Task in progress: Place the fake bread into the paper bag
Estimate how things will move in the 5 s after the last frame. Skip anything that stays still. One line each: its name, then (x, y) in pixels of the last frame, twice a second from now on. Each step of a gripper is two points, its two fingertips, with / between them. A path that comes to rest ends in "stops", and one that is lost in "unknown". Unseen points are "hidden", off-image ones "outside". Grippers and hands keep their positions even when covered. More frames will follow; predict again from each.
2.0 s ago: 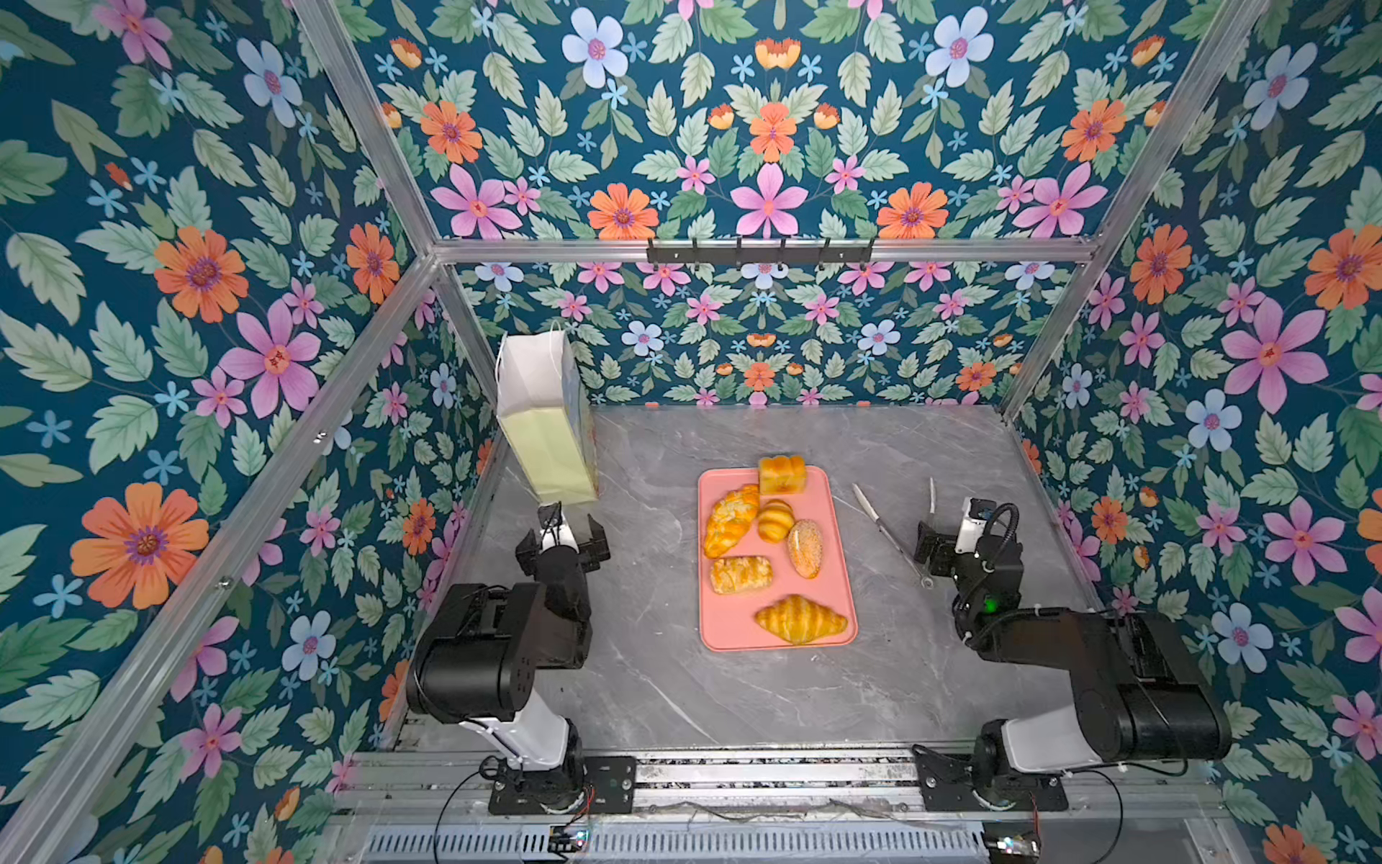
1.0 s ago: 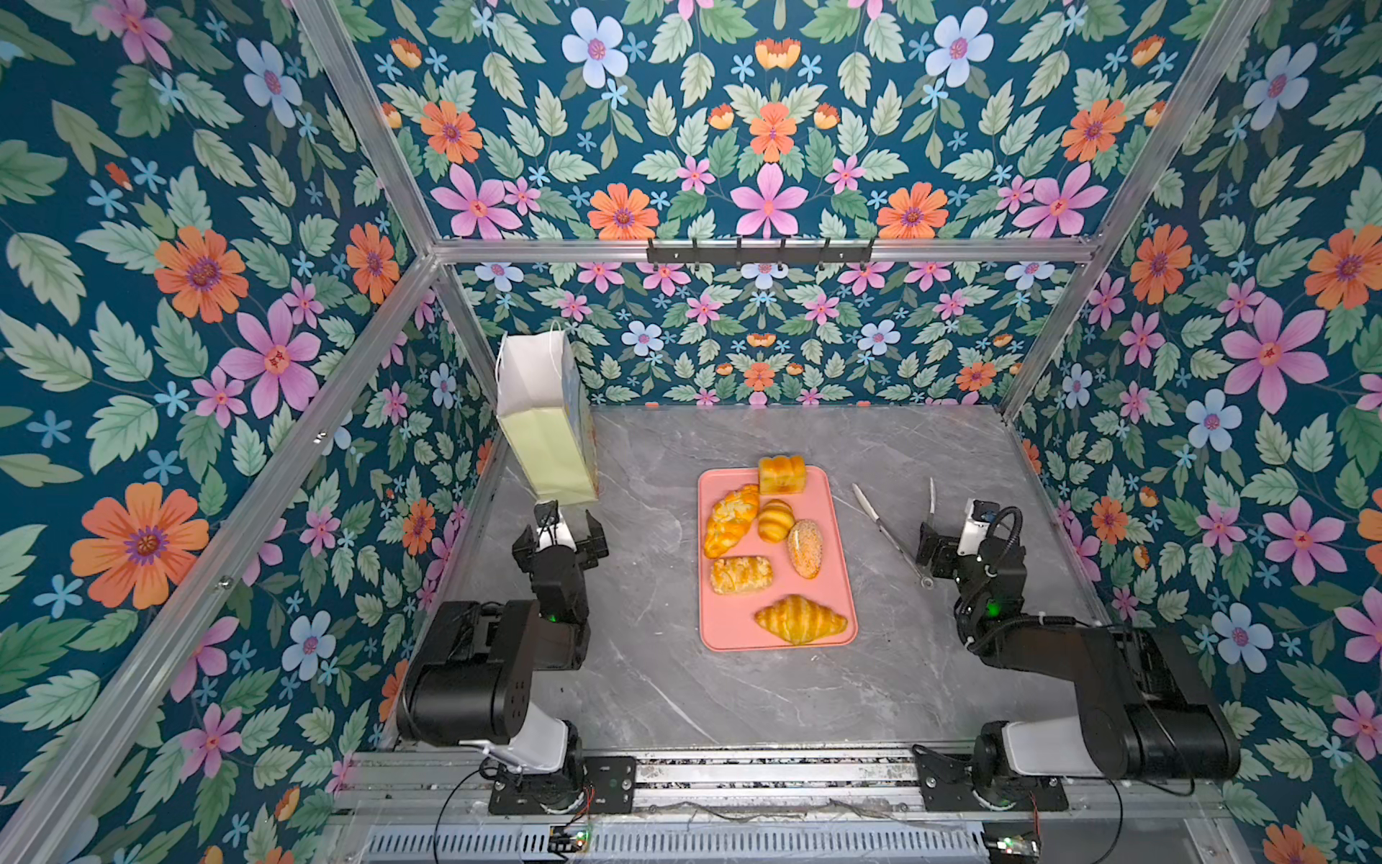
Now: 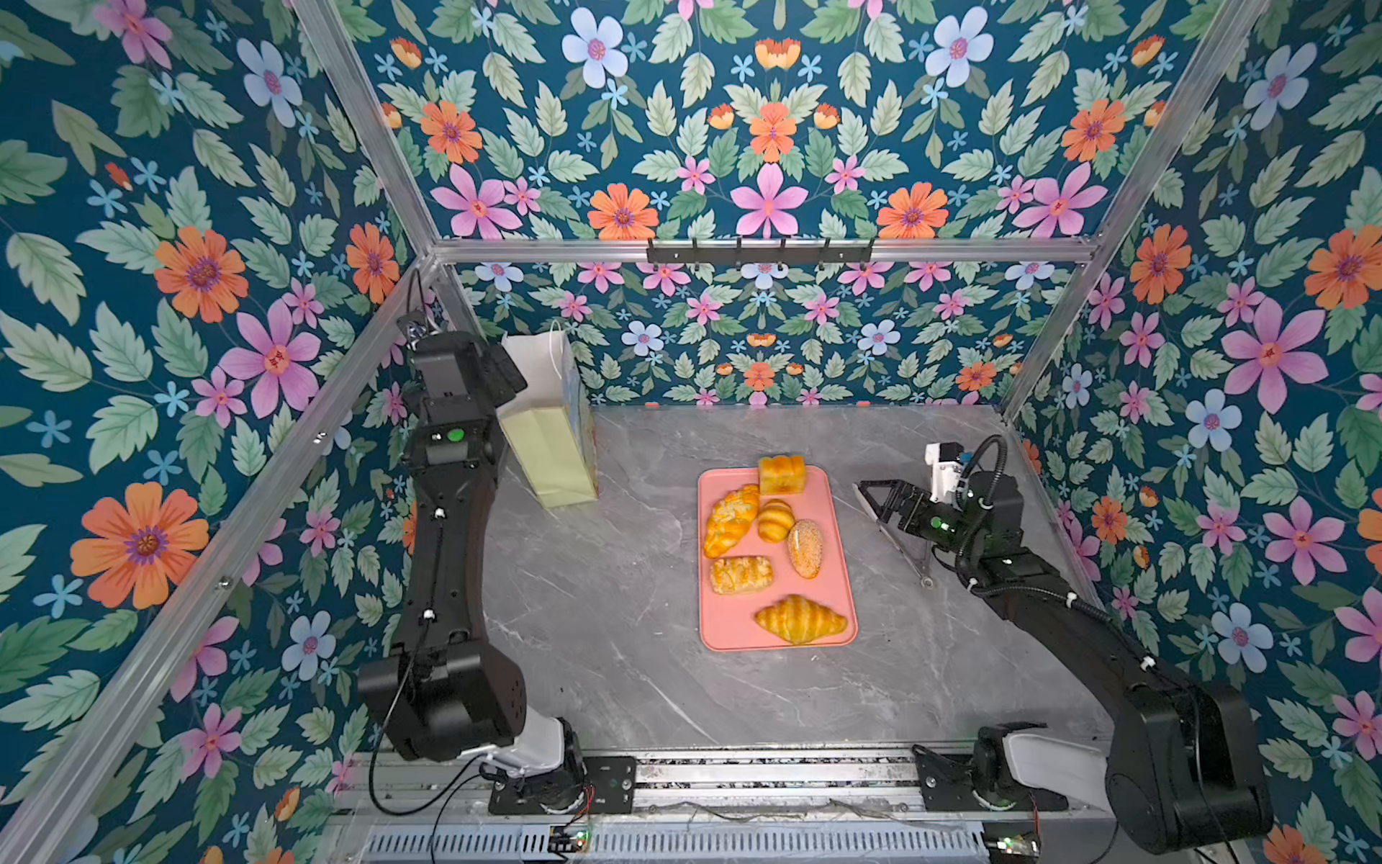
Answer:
green and white paper bag: (546, 417) (546, 417) (546, 417) (551, 421) (570, 438) (626, 459) (641, 469) stops
left gripper: (479, 352)/(510, 352) (487, 359)/(506, 371) (492, 370)/(510, 384) (502, 381)/(518, 396) (531, 400)/(542, 415) (580, 427)/(592, 446) (595, 442)/(608, 465) (593, 440)/(605, 466) (593, 439)/(603, 468) (608, 449)/(614, 482) (617, 449)/(620, 486)
right gripper: (879, 518)/(859, 484) (858, 524)/(832, 495) (852, 523)/(826, 496) (848, 523)/(822, 497) (846, 523)/(821, 497) (846, 524)/(821, 498) (853, 526)/(830, 499) (868, 528)/(851, 500) (882, 531)/(873, 503) (894, 555)/(908, 530) (898, 552)/(927, 540)

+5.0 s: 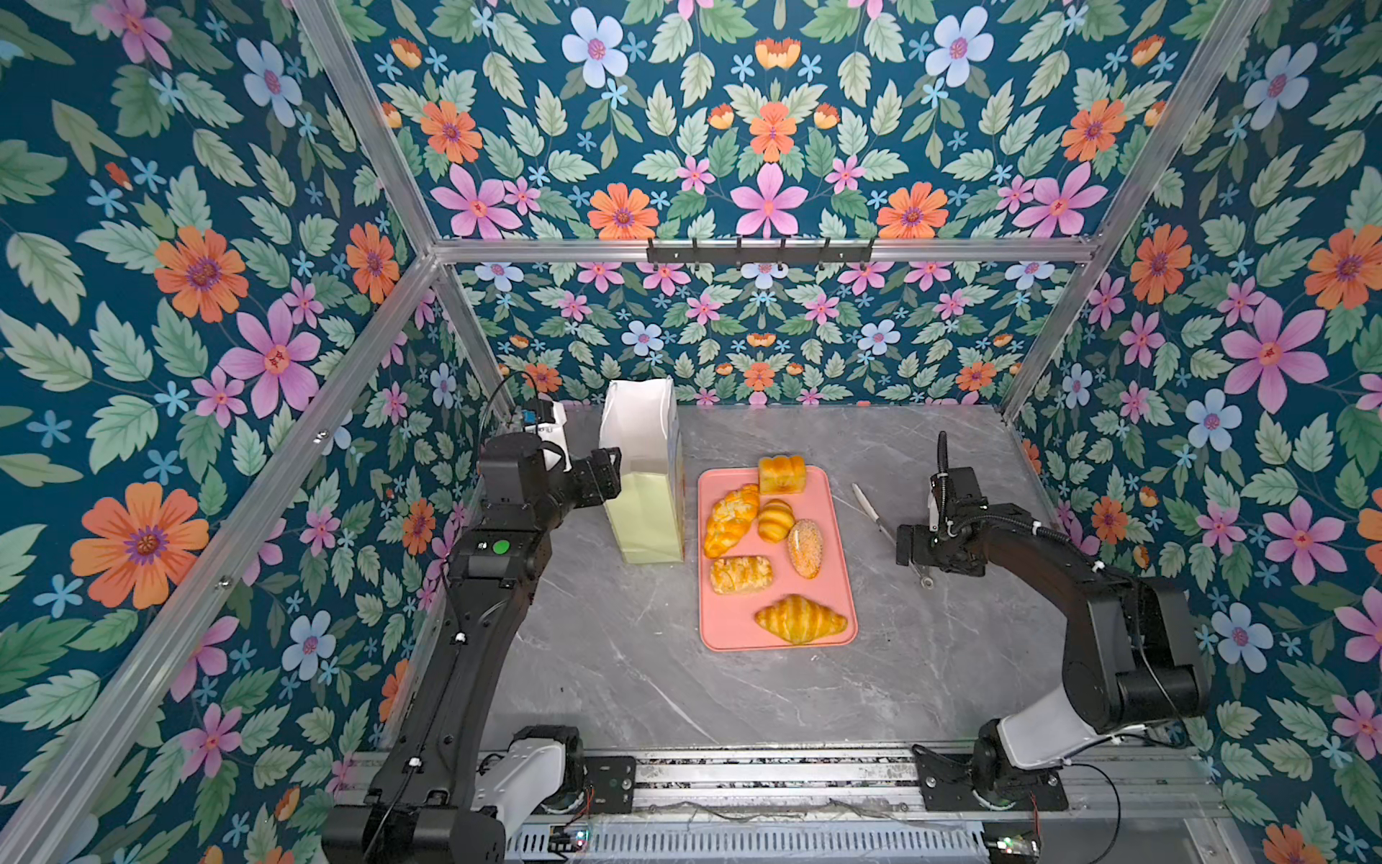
metal tongs with white tips: (907, 529) (907, 529) (907, 528) (907, 526) (906, 525) (898, 521) (886, 504) (849, 513) (831, 550) (830, 578) (831, 587)
left gripper: (618, 449)/(620, 486) (615, 447)/(618, 488) (616, 446)/(618, 487) (617, 446)/(618, 487) (617, 443)/(617, 485) (620, 437)/(618, 483) (641, 433)/(634, 482) (692, 446)/(677, 493) (772, 503)/(757, 527) (800, 553)/(789, 574) (807, 578)/(795, 599)
right gripper: (898, 553)/(926, 540) (892, 542)/(935, 540) (893, 540)/(931, 538) (895, 538)/(927, 535) (896, 536)/(922, 534) (890, 531)/(911, 527) (877, 517)/(899, 509) (843, 526)/(864, 516) (824, 561)/(846, 549) (821, 581)/(842, 570) (826, 587)/(846, 575)

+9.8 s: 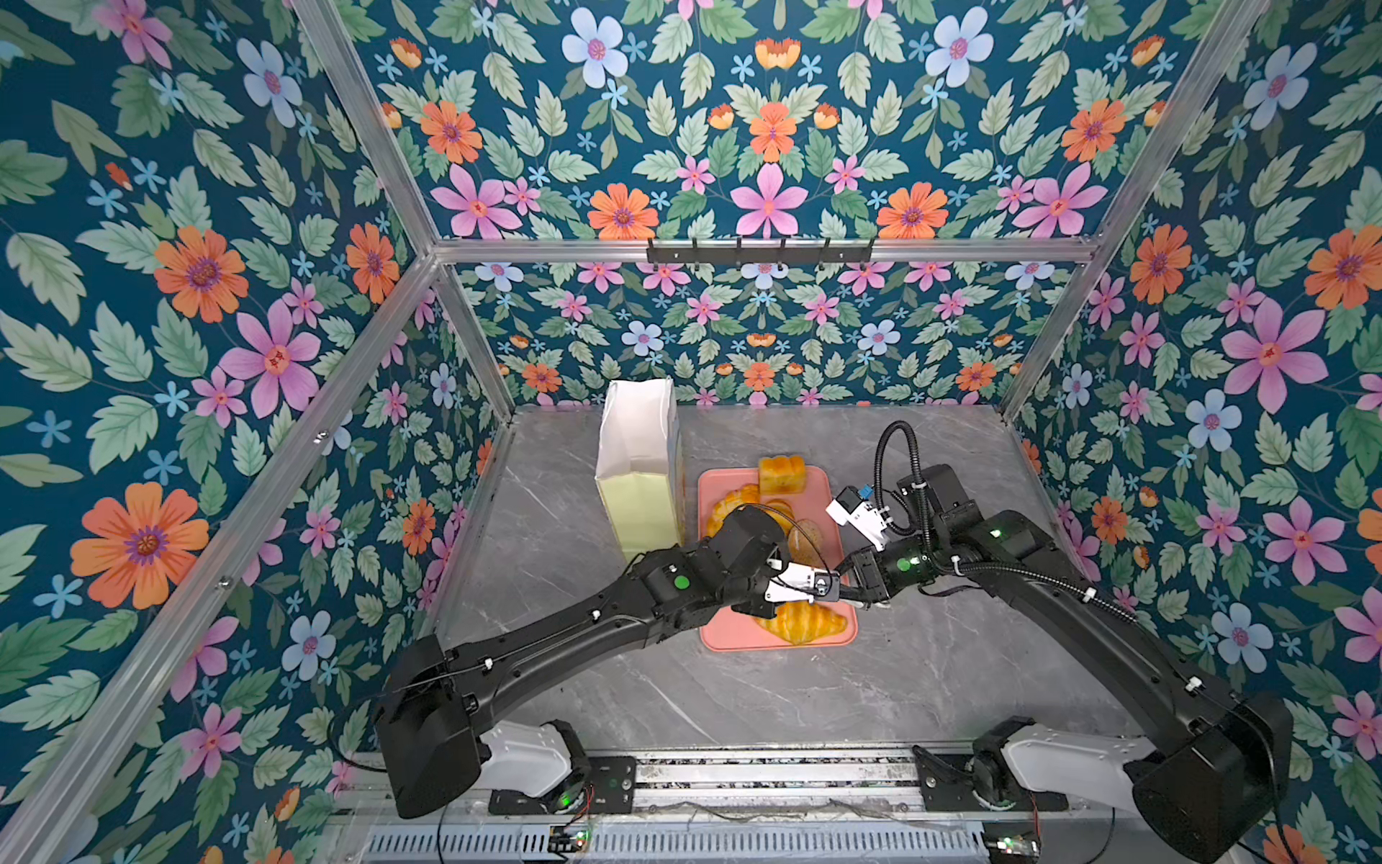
metal tongs with white tips: (818, 588) (821, 592) (824, 595) (826, 596) (827, 596) (827, 596) (829, 593) (842, 572) (856, 554) (844, 554) (835, 555)
left gripper: (788, 592)/(773, 616) (785, 582)/(773, 609) (791, 578)/(781, 605) (796, 587)/(784, 613) (793, 598)/(780, 622) (794, 602)/(782, 626) (803, 595)/(788, 618) (787, 529)/(763, 562) (682, 436)/(676, 484) (632, 429)/(638, 480) (629, 443)/(636, 493)
right gripper: (818, 596)/(829, 579) (821, 600)/(832, 583) (824, 604)/(835, 587) (825, 605)/(836, 588) (827, 605)/(838, 588) (827, 605)/(838, 588) (827, 603)/(838, 586) (843, 583)/(855, 567) (857, 565)/(868, 550) (844, 565)/(856, 550) (833, 566)/(848, 551)

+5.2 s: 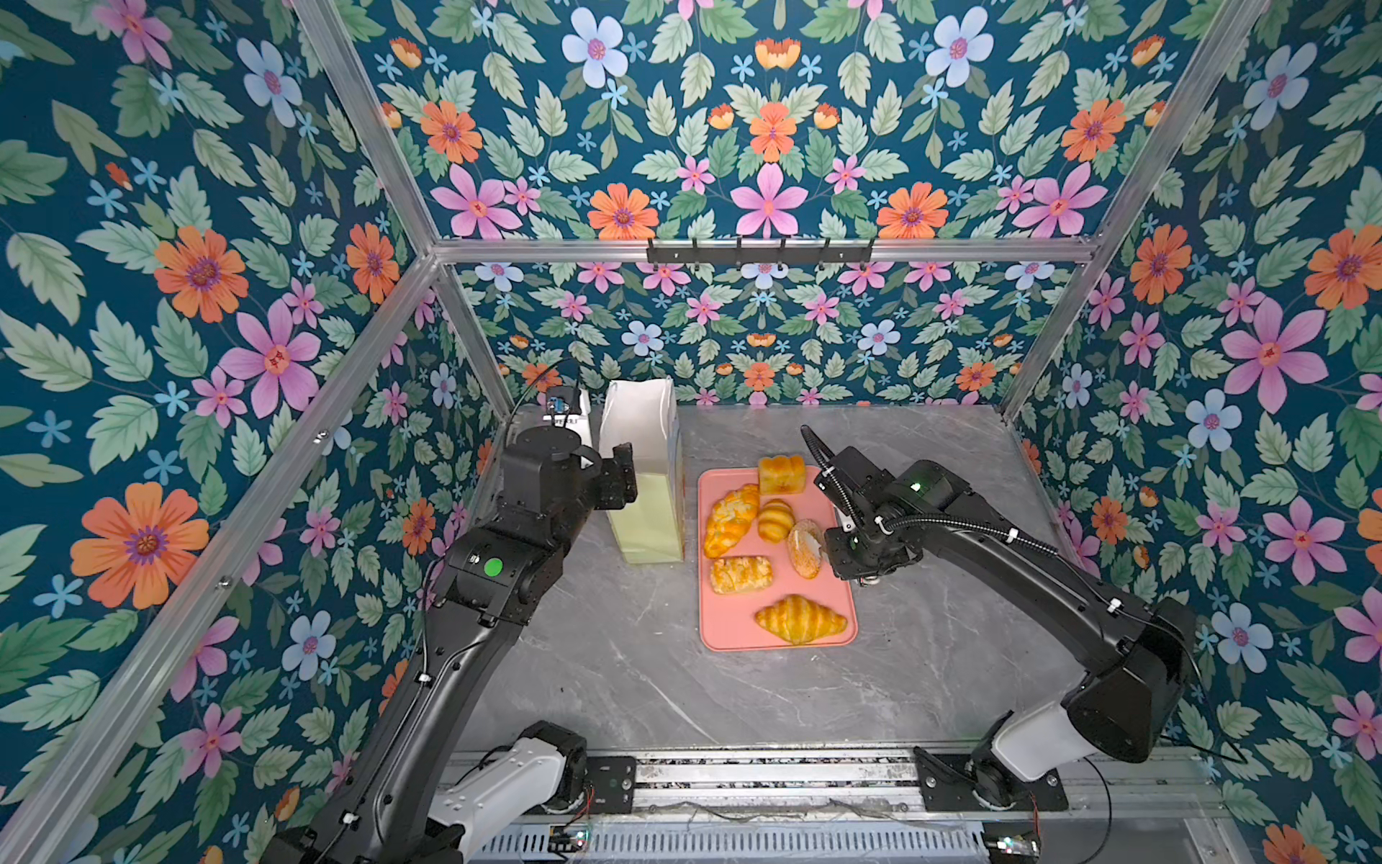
metal tongs with white tips: (833, 555) (823, 555) (818, 555) (814, 555) (812, 553) (802, 530) (791, 502) (763, 482) (724, 468) (686, 454) (672, 449)
oval sugared bread roll: (805, 549) (805, 549) (805, 549) (803, 544) (801, 541) (782, 505) (759, 462) (727, 437) (689, 424) (651, 411) (641, 408)
right gripper: (831, 566)/(846, 551) (818, 568)/(836, 553) (814, 570)/(831, 555) (809, 570)/(827, 557) (806, 568)/(825, 557) (802, 545)/(819, 534) (797, 517)/(811, 504) (772, 498)/(784, 485) (734, 484)/(746, 471) (696, 471)/(707, 458) (680, 467)/(693, 454)

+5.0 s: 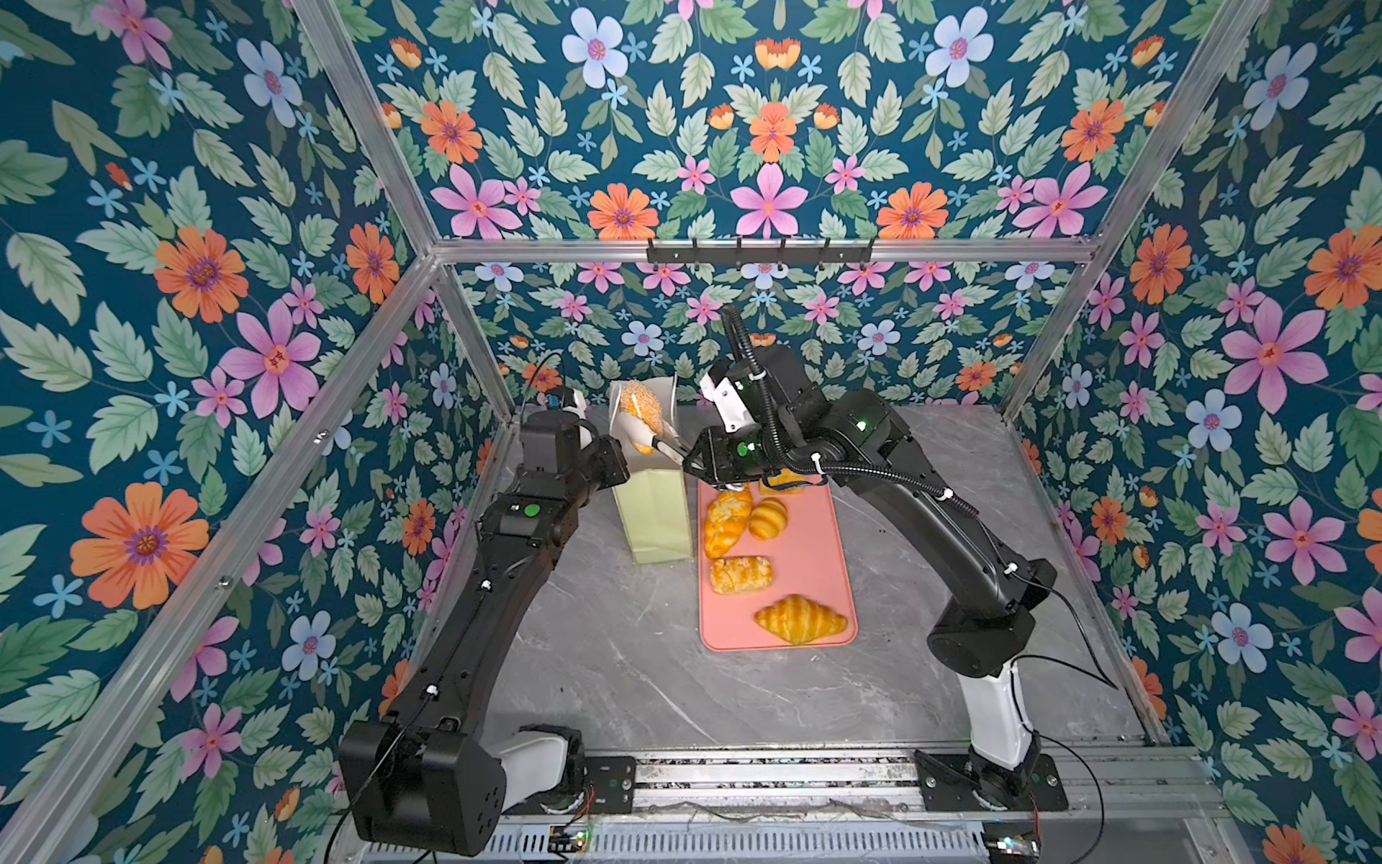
metal tongs with white tips: (672, 449) (674, 450) (674, 451) (668, 452) (665, 454) (665, 454) (665, 449) (691, 443) (784, 469) (842, 523) (846, 600)
right gripper: (680, 467)/(693, 454) (682, 467)/(694, 454) (680, 469)/(691, 456) (674, 472)/(686, 458) (672, 474)/(685, 457) (672, 475)/(687, 456) (669, 469)/(687, 449) (700, 467)/(719, 447) (799, 501)/(823, 480) (859, 553)/(880, 533) (854, 618)/(866, 595)

